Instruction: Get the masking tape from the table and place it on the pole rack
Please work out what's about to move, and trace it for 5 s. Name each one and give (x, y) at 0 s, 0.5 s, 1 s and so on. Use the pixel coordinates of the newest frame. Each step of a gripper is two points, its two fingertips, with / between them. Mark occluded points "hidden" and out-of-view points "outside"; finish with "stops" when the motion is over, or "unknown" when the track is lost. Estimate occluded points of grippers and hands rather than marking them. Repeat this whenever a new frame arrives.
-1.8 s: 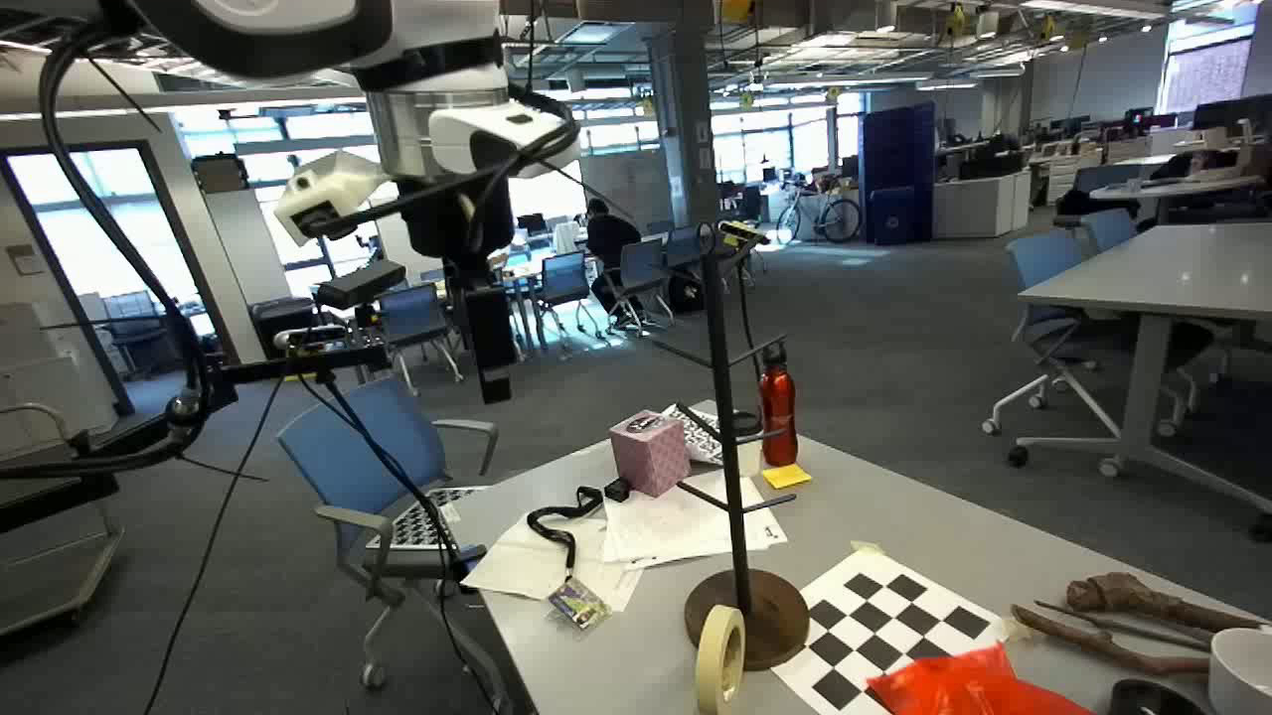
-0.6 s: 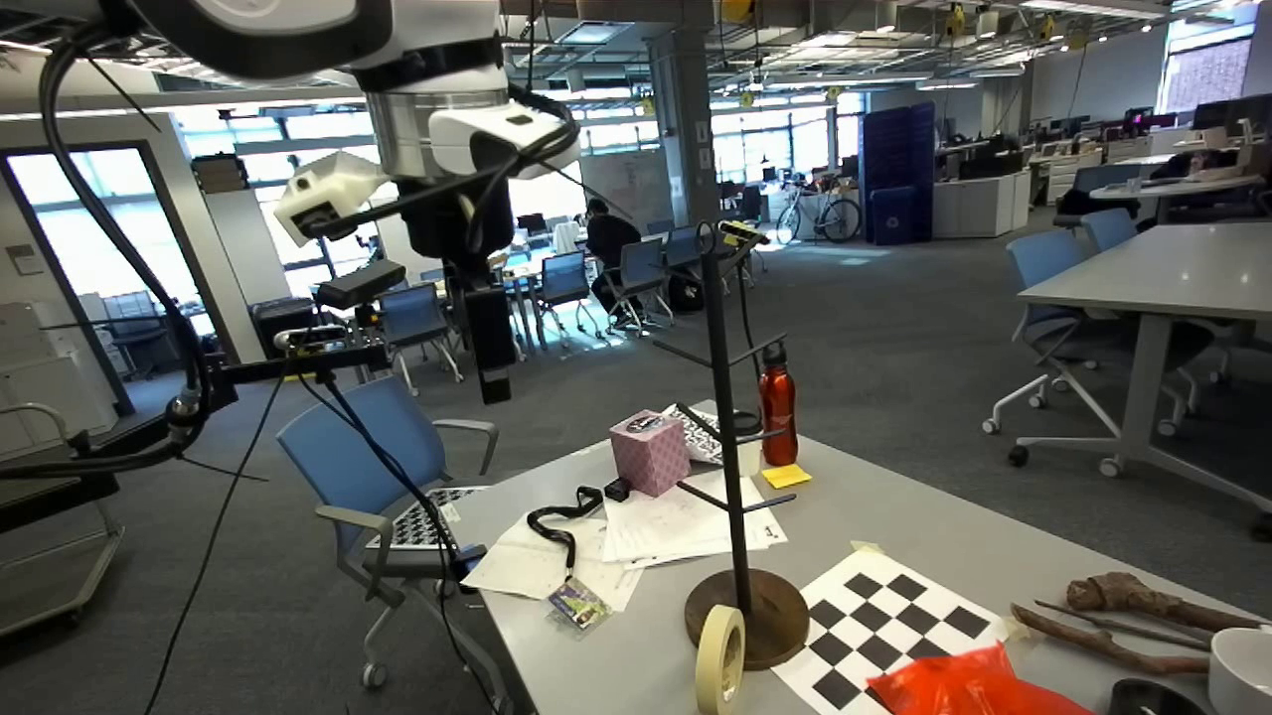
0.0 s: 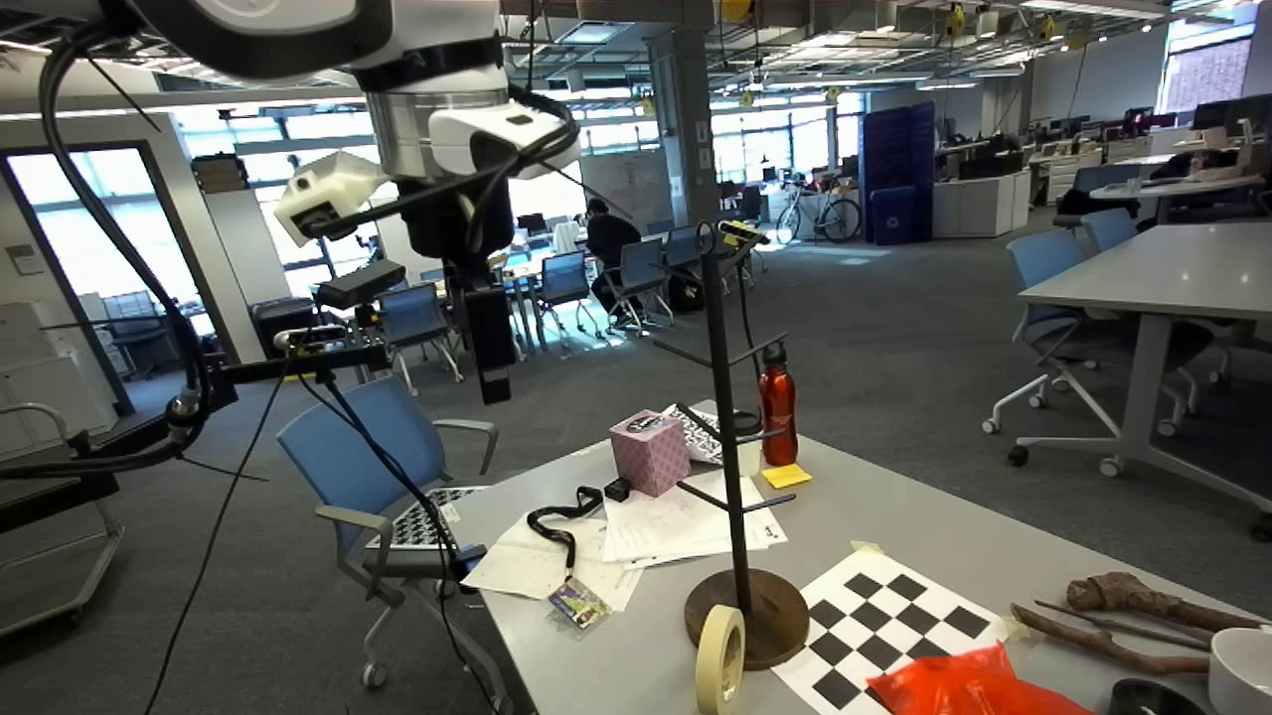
gripper: (499, 400)/(480, 351) (526, 418)/(503, 372) (558, 532)/(530, 481) (548, 584)/(518, 527) (568, 610)/(537, 550) (611, 684)/(561, 622) (665, 648)/(600, 607) (677, 631)/(612, 595) (704, 641)/(635, 607) (719, 664)/(649, 631) (730, 667)/(660, 636)

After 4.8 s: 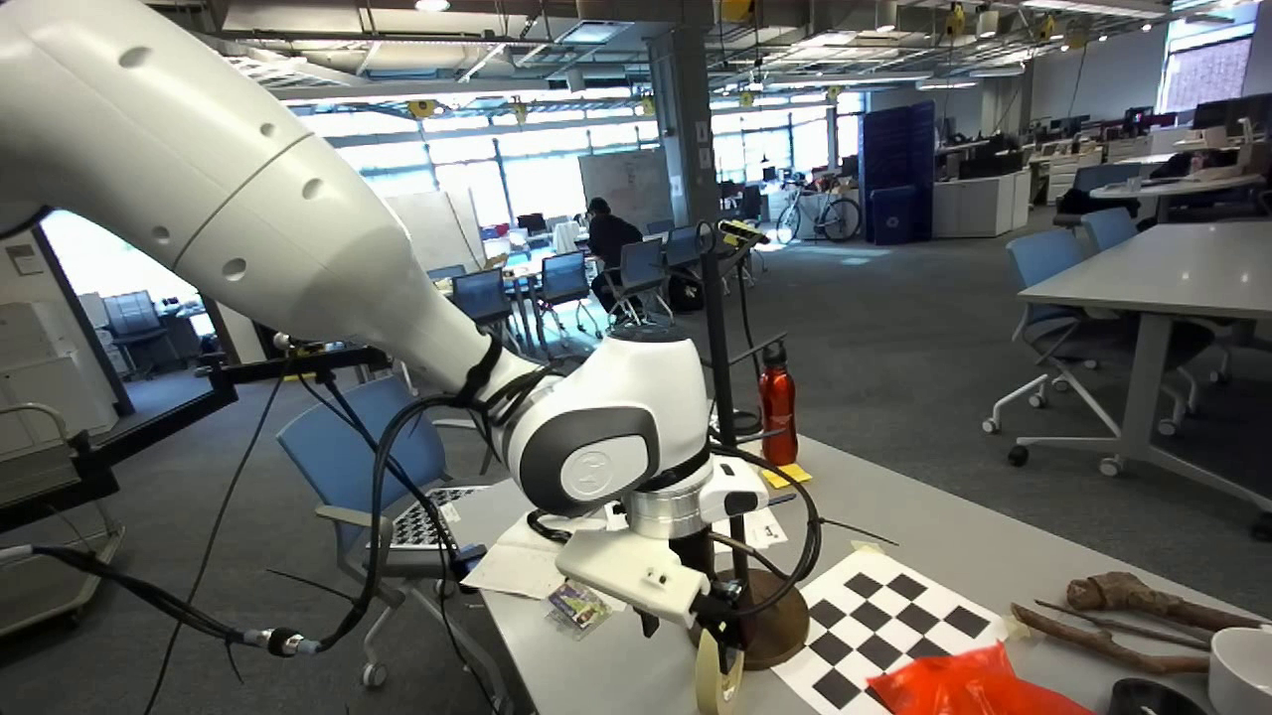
masking tape roll: (719, 661) (724, 664) (728, 667) (732, 668) (747, 643) (789, 565) (823, 518) (820, 495) (816, 472) (798, 456) (774, 462)
gripper: (724, 666)/(654, 634) (747, 664)/(676, 636) (752, 668)/(701, 649) (745, 666)/(721, 658) (761, 642)/(735, 634) (799, 557)/(774, 552) (830, 513)/(804, 511) (849, 478)/(822, 478) (834, 463)/(809, 464) (799, 454)/(776, 456) (780, 460)/(757, 460)

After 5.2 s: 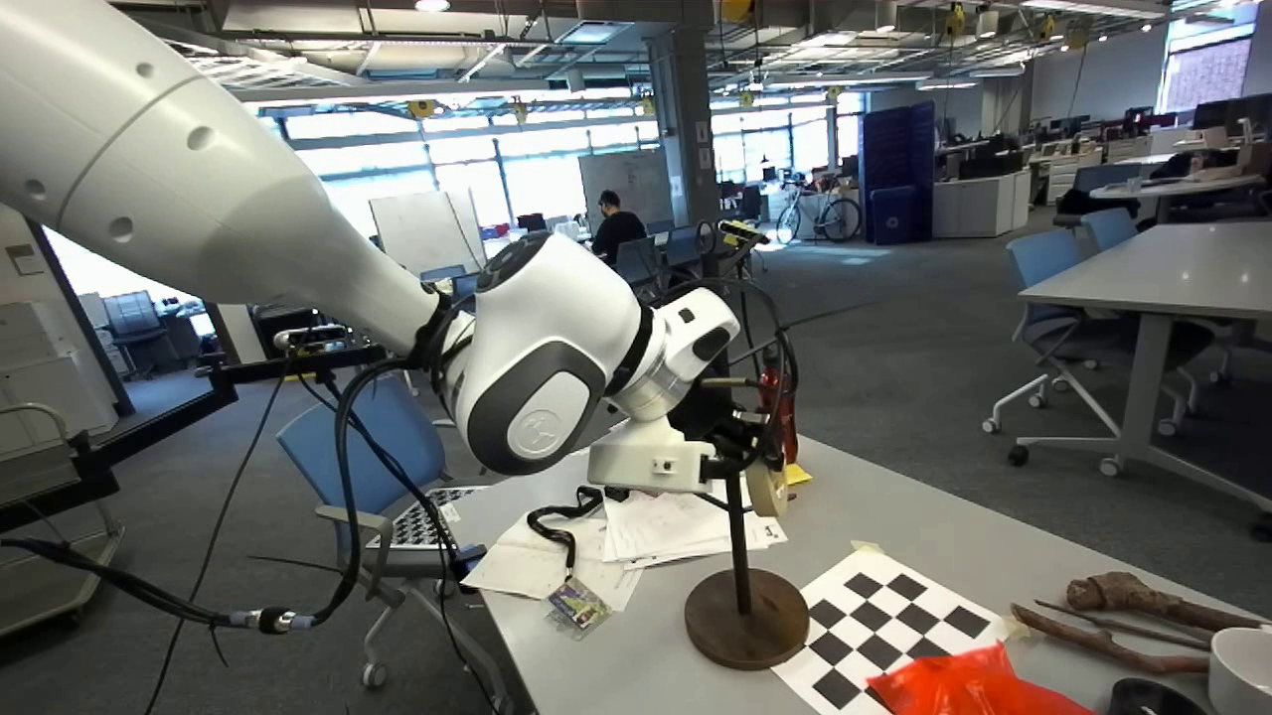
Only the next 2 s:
gripper: (777, 463)/(750, 463) (785, 459)/(723, 455) (732, 487)/(670, 467) (713, 509)/(648, 479) (686, 503)/(621, 473)

